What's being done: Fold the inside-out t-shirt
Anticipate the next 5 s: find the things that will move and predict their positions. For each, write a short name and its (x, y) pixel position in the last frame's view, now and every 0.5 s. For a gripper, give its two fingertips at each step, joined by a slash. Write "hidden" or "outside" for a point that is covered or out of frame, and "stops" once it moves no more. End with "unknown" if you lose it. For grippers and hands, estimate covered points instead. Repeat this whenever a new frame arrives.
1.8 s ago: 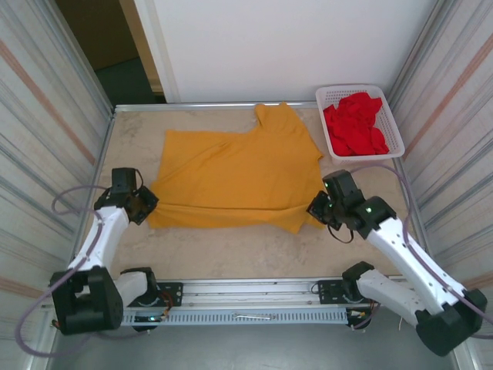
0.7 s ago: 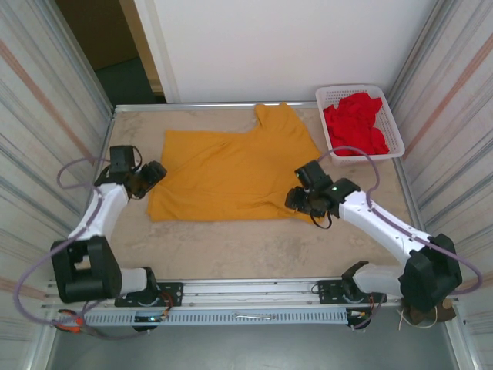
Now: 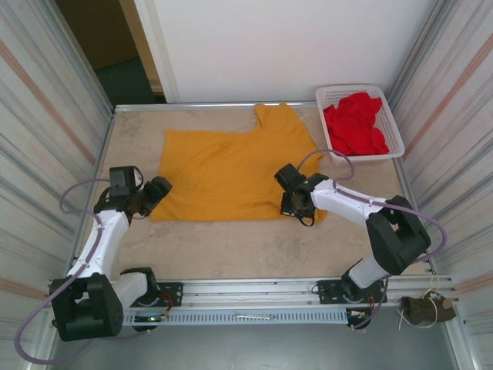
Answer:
orange t-shirt: (243, 172) (243, 172) (243, 172) (243, 172) (243, 172) (243, 172) (245, 189) (245, 190) (246, 190) (246, 190) (246, 186)
robot's left gripper: (157, 200)/(169, 187) (159, 200)/(171, 187) (162, 202)/(174, 188) (152, 218)/(165, 202) (155, 223)/(164, 211) (151, 215)/(151, 215) (149, 241)/(155, 228) (139, 205)/(151, 190) (153, 215)/(166, 201) (157, 223)/(170, 209) (157, 223)/(168, 208)
robot's right gripper: (292, 211)/(293, 211) (276, 168)/(277, 168) (287, 170)/(300, 173) (310, 212)/(326, 218) (308, 215)/(317, 218) (324, 216)/(324, 216) (326, 232)/(339, 242) (317, 197)/(331, 203) (313, 194)/(322, 197) (316, 196)/(316, 196) (317, 174)/(317, 174)

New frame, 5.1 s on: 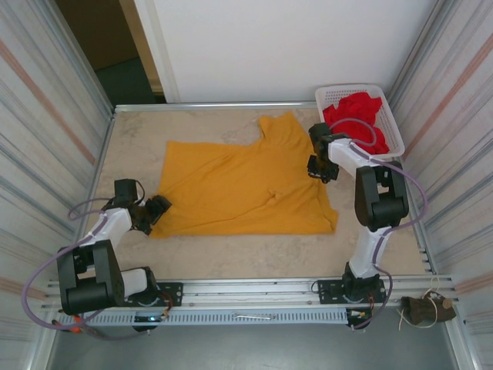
orange t-shirt: (246, 185) (246, 185) (246, 185) (246, 185) (246, 184) (246, 184) (246, 184) (246, 187) (245, 194) (246, 198) (246, 198)
robot's left gripper: (157, 222)/(168, 208) (155, 214)/(169, 200) (158, 213)/(171, 199) (159, 213)/(172, 198) (160, 215)/(173, 201) (155, 221)/(169, 205) (151, 235)/(164, 217) (160, 227)/(160, 227) (156, 238)/(156, 237) (142, 232)/(154, 213) (151, 171)/(167, 159)
robot's right gripper: (317, 177)/(322, 178) (313, 188)/(325, 192) (266, 189)/(280, 186) (277, 189)/(278, 189) (275, 176)/(276, 176) (287, 190)/(304, 192) (313, 216)/(330, 222) (321, 226)/(323, 227) (332, 235)/(332, 235) (324, 205)/(339, 214) (292, 134)/(309, 140)

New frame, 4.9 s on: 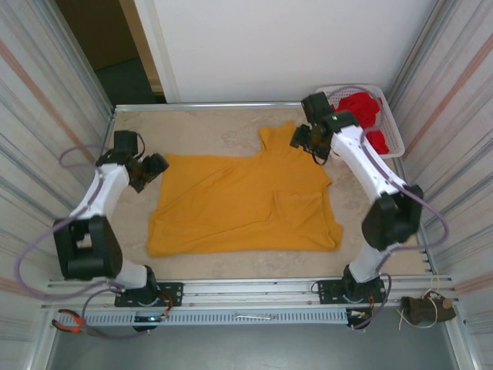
robot's left gripper: (148, 182)/(165, 168) (156, 163)/(174, 152) (160, 160)/(178, 150) (160, 163)/(177, 152) (159, 162)/(175, 154) (169, 158)/(180, 154) (166, 157)/(183, 152) (162, 152)/(179, 146) (164, 156)/(178, 150) (175, 154)/(176, 154) (168, 140)/(168, 140)
robot's right gripper: (298, 144)/(315, 151) (287, 118)/(303, 122) (285, 125)/(300, 130) (283, 123)/(292, 126) (285, 125)/(285, 125) (285, 126)/(285, 126) (285, 127)/(285, 127) (285, 127)/(286, 127) (286, 127)/(286, 127) (287, 122)/(287, 122) (293, 103)/(294, 103)

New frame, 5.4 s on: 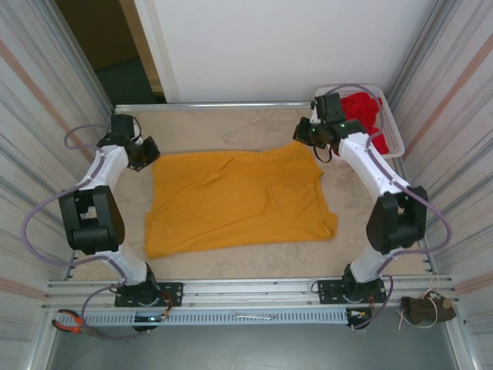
orange t-shirt: (239, 199) (239, 206) (239, 212) stops
robot's left gripper: (157, 156)/(157, 156) (153, 178)/(153, 178) (153, 199)/(157, 193) (154, 189)/(164, 176) (159, 190)/(169, 178) stops
robot's right gripper: (297, 134)/(298, 134) (307, 164)/(307, 164) (304, 192)/(308, 193) (290, 180)/(304, 184) (285, 190)/(289, 190) (275, 199)/(276, 199) (294, 214)/(306, 217) (307, 232)/(313, 234) (306, 228)/(318, 232) (262, 226)/(276, 224) (263, 224)/(263, 224)

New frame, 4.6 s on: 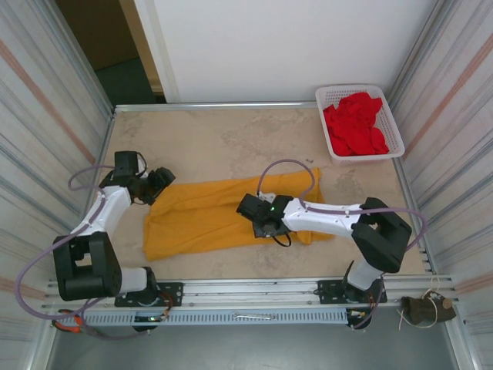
robot's left gripper: (162, 192)/(173, 179) (162, 191)/(173, 178) (162, 190)/(173, 177) (162, 189)/(173, 177) (162, 190)/(174, 178) (162, 190)/(173, 177) (162, 190)/(174, 177) (162, 190)/(174, 177) (163, 190)/(174, 177) (159, 195)/(171, 182) (165, 205)/(176, 192)
robot's right gripper: (262, 228)/(274, 226) (257, 219)/(257, 219) (261, 221)/(273, 220) (309, 186)/(323, 191) (306, 187)/(311, 189) (309, 165)/(317, 168) (307, 202)/(316, 204) (309, 221)/(310, 222) (321, 217)/(324, 218) (306, 206)/(313, 209) (311, 216)/(317, 220)

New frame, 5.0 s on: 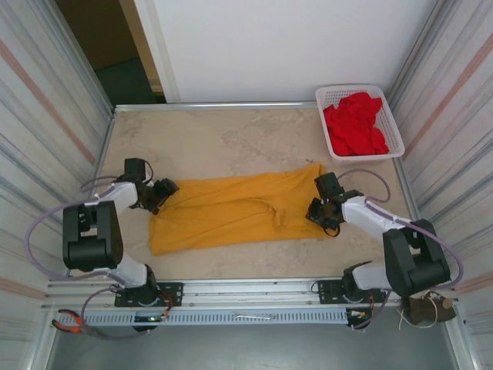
orange t-shirt: (243, 209) (244, 210) (245, 210) (245, 210) (245, 210) (244, 210) (244, 211) (255, 212) (262, 213) (255, 213) (236, 216)
robot's left gripper: (165, 204)/(176, 192) (166, 192)/(178, 181) (227, 174)/(241, 168) (276, 198)/(291, 193) (276, 205)/(289, 200) (275, 205)/(289, 200) (275, 205)/(289, 200) (236, 190)/(251, 184) (245, 202)/(260, 197) (202, 179)/(217, 171) (175, 178)/(187, 167)
robot's right gripper: (311, 217)/(317, 220) (319, 220)/(328, 227) (330, 191)/(344, 204) (327, 193)/(340, 206) (319, 197)/(333, 208) (312, 198)/(325, 208) (306, 208)/(306, 208) (321, 209)/(321, 209) (330, 196)/(330, 196) (307, 195)/(307, 195) (255, 192)/(256, 192)

